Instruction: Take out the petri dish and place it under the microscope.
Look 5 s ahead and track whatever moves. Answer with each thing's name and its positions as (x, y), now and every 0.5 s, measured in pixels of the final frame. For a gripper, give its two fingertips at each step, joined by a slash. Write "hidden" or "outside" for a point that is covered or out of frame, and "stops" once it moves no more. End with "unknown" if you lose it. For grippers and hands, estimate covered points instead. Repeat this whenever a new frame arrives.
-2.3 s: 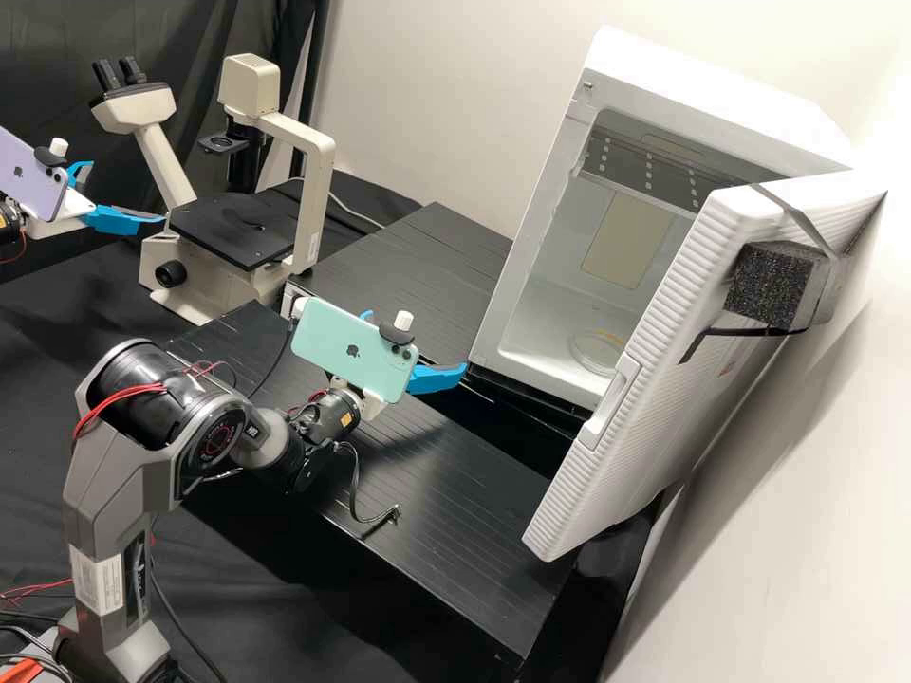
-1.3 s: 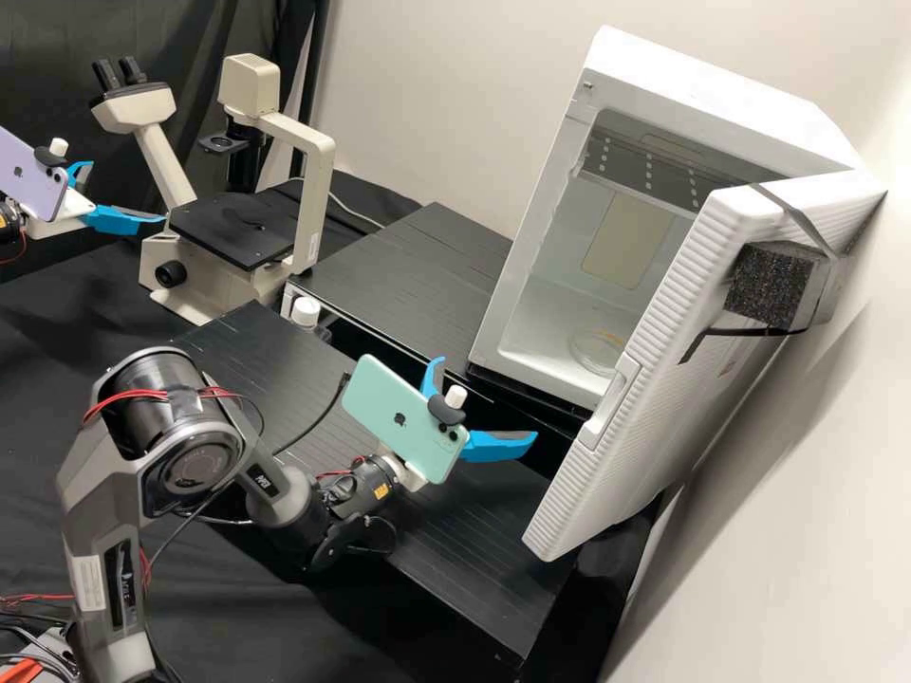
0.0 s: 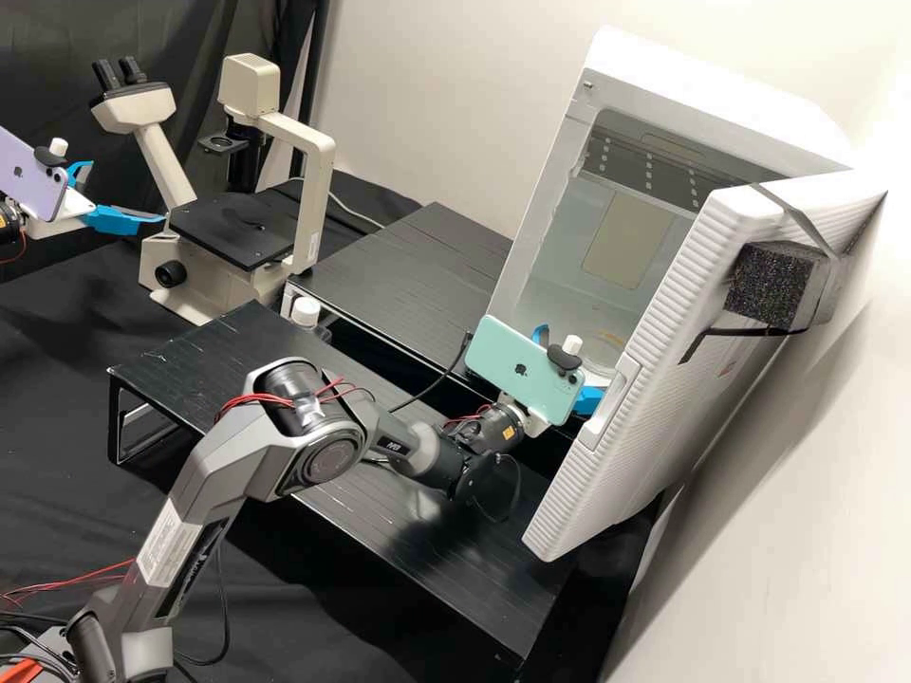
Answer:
robot's right gripper: (638, 395)/(546, 331) (642, 397)/(551, 329) (635, 391)/(542, 332) (643, 393)/(550, 336) (653, 390)/(557, 337) (653, 392)/(558, 339) (637, 379)/(577, 346) (633, 376)/(573, 343) (632, 376)/(572, 343) (632, 375)/(572, 343) (624, 371)/(563, 338)

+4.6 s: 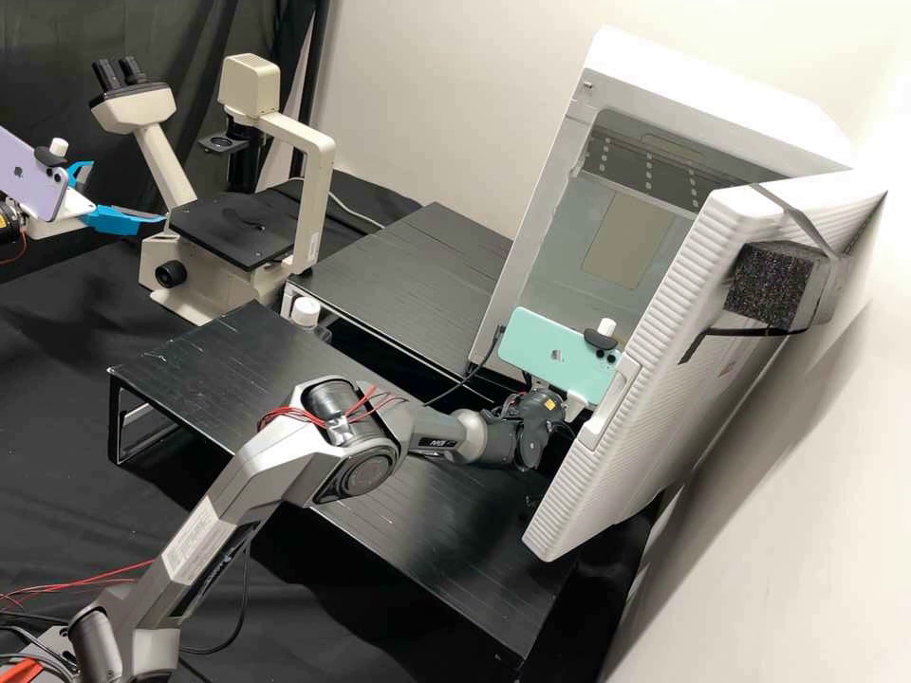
clear petri dish: hidden hidden hidden (503, 370) (337, 276) (283, 250) (251, 234) (234, 215) (224, 224) (232, 222) (240, 217)
robot's right gripper: (632, 375)/(572, 343) (625, 373)/(563, 339) (608, 398)/(547, 356) (537, 393)/(472, 352) (378, 289)/(304, 272) (325, 253)/(252, 236) (284, 238)/(213, 223) (270, 214)/(201, 202) (257, 222)/(191, 214) (265, 224)/(202, 213) (274, 229)/(214, 216)

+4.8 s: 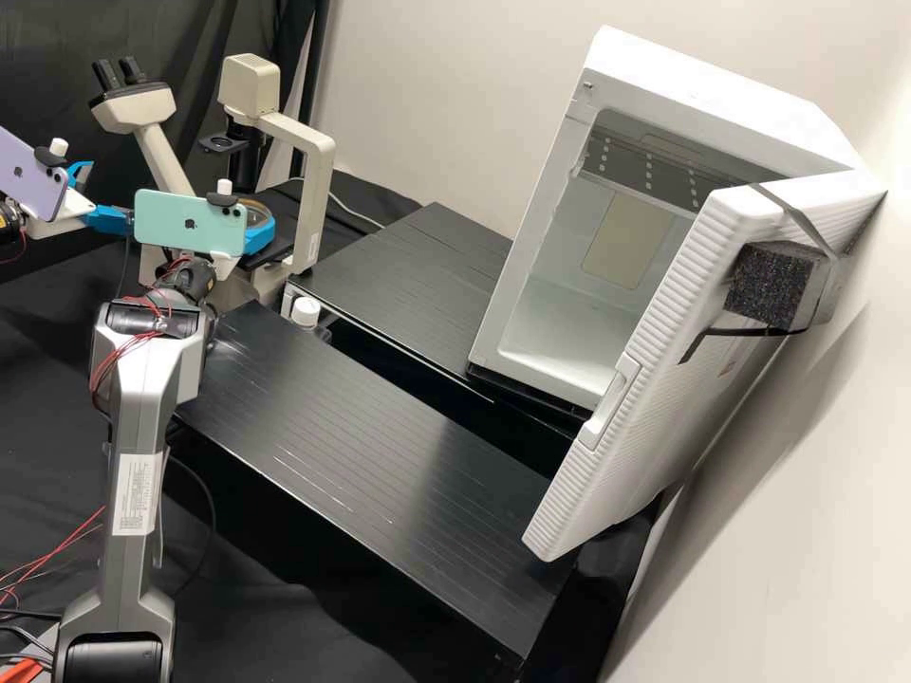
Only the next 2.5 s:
robot's right gripper: (270, 230)/(209, 217) (279, 229)/(221, 216) (293, 234)/(202, 215) (287, 231)/(194, 215) (285, 237)/(185, 224) (305, 247)/(194, 224)

